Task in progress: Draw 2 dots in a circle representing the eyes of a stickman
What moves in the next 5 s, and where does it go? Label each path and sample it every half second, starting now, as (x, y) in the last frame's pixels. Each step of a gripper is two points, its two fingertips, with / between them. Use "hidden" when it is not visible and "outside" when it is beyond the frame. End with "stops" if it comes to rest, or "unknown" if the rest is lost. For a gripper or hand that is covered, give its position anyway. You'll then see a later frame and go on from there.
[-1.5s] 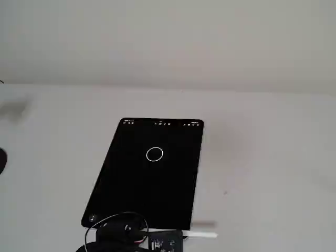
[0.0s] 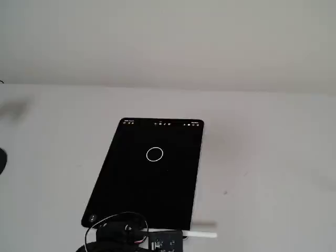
white stylus: (178, 233) (168, 189) (158, 146) (154, 126) (153, 124) (152, 124) (152, 124) (152, 123) (155, 121) (157, 119) (162, 118)
black robot gripper: (164, 230)/(164, 234) (158, 193)/(159, 196) (152, 156)/(155, 158) (149, 138)/(154, 139) (149, 137)/(153, 137) (149, 136)/(153, 137) (149, 137)/(153, 137) (149, 136)/(153, 137) (150, 134)/(154, 134) (151, 131)/(155, 132) (156, 130)/(161, 131)

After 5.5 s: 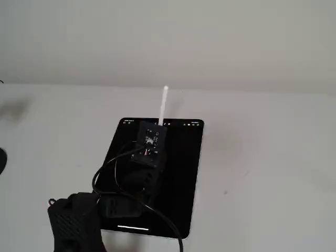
white stylus: (161, 120) (161, 123) (162, 124) (162, 124) (161, 124) (166, 123) (181, 123) (182, 151) (179, 177) (176, 191) (176, 187)
black robot gripper: (157, 133)/(161, 133) (157, 135)/(161, 136) (158, 137)/(162, 138) (158, 137)/(162, 137) (158, 137)/(162, 137) (160, 134)/(164, 135) (168, 129)/(170, 132) (166, 150)/(167, 154) (164, 180)/(166, 184) (162, 198)/(165, 201) (165, 196)/(167, 198)

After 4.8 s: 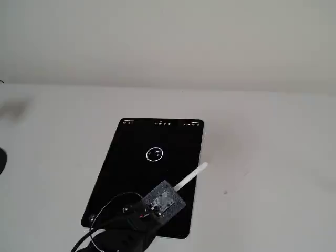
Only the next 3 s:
white stylus: (176, 188) (177, 184) (176, 182) (183, 191) (186, 206) (184, 228) (185, 236)
black robot gripper: (163, 196)/(166, 200) (166, 194)/(170, 197) (167, 193)/(171, 195) (171, 197)/(173, 200) (171, 208)/(172, 212) (168, 226)/(168, 230) (169, 234)/(169, 237)

